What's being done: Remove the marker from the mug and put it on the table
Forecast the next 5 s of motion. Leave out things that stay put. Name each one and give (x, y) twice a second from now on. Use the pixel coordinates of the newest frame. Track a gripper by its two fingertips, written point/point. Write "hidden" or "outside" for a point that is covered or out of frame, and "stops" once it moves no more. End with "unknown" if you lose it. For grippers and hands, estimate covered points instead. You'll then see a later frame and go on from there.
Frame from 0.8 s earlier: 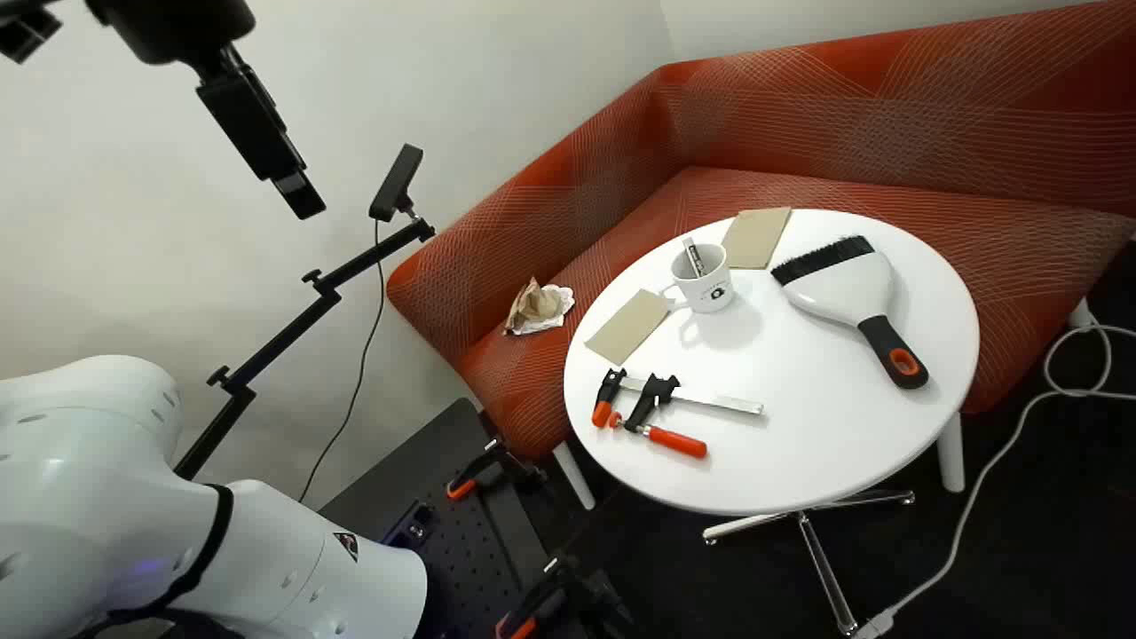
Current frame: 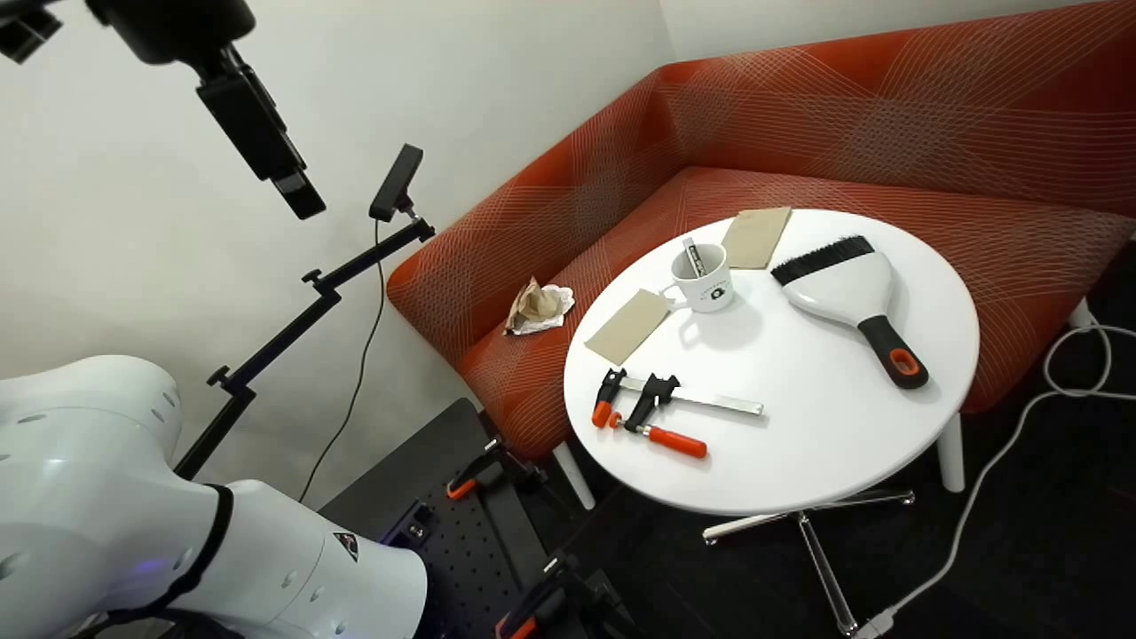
gripper: (319, 209)/(300, 172) (346, 197)/(322, 164) (476, 177)/(432, 165) (526, 164)/(475, 163) (530, 162)/(478, 164) (594, 160)/(536, 179) (630, 189)/(575, 212) (664, 204)/(609, 223) (678, 212)/(623, 230) (678, 215)/(624, 236) (694, 226)/(643, 249)

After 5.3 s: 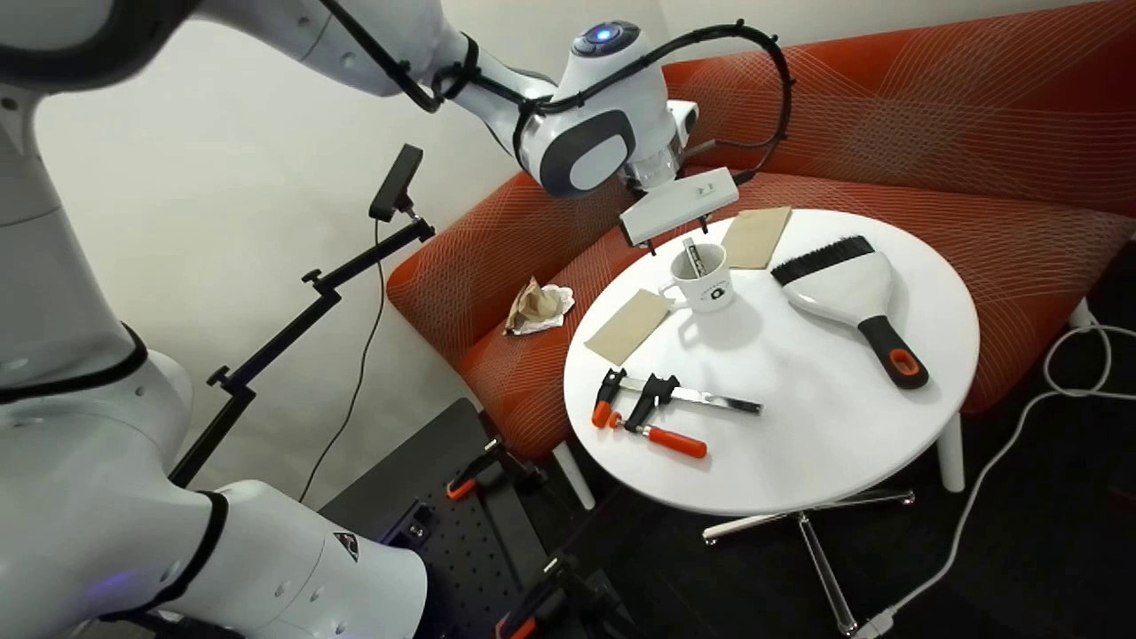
black and white marker: (698, 266) (698, 266) (698, 266) (694, 259) (690, 251) (692, 244) (715, 239) (737, 250) (760, 330) (778, 355) (782, 357)
gripper: (704, 229)/(656, 251) (706, 243)/(680, 256) (709, 256)/(686, 266) (713, 262)/(692, 273) (708, 263)/(697, 268) (685, 228)/(674, 233) (677, 192)/(666, 199) (747, 227)/(733, 235) (765, 312)/(751, 316) (782, 340)/(769, 344) (792, 343)/(779, 347)

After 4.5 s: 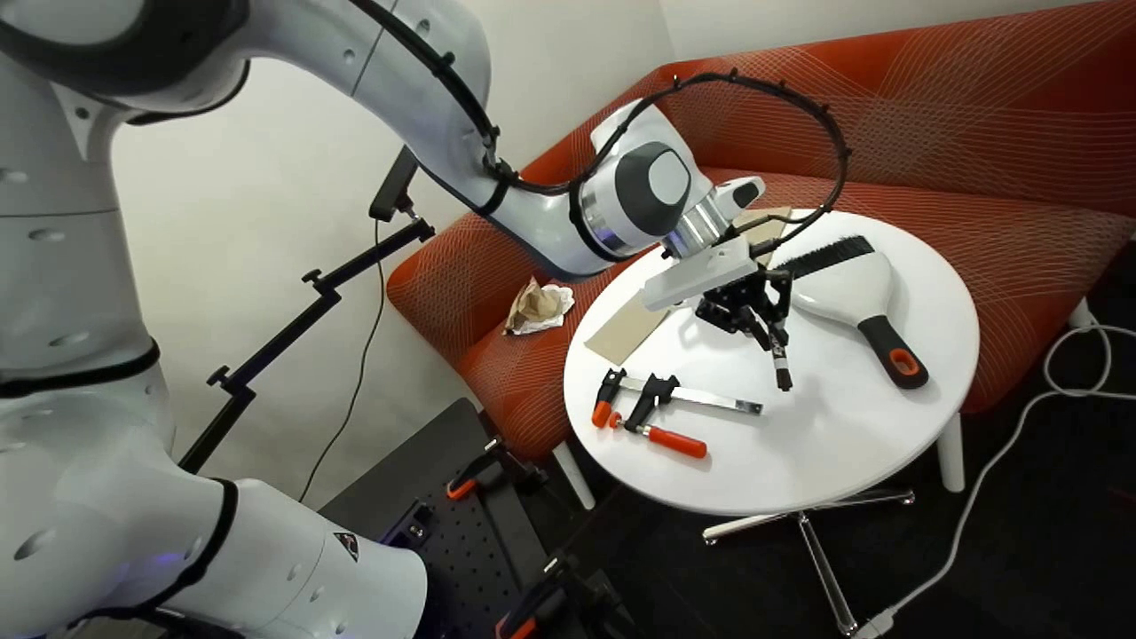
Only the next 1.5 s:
gripper: (783, 341)/(770, 345) (792, 343)/(779, 347) (807, 330)/(763, 345) (815, 318)/(755, 341)

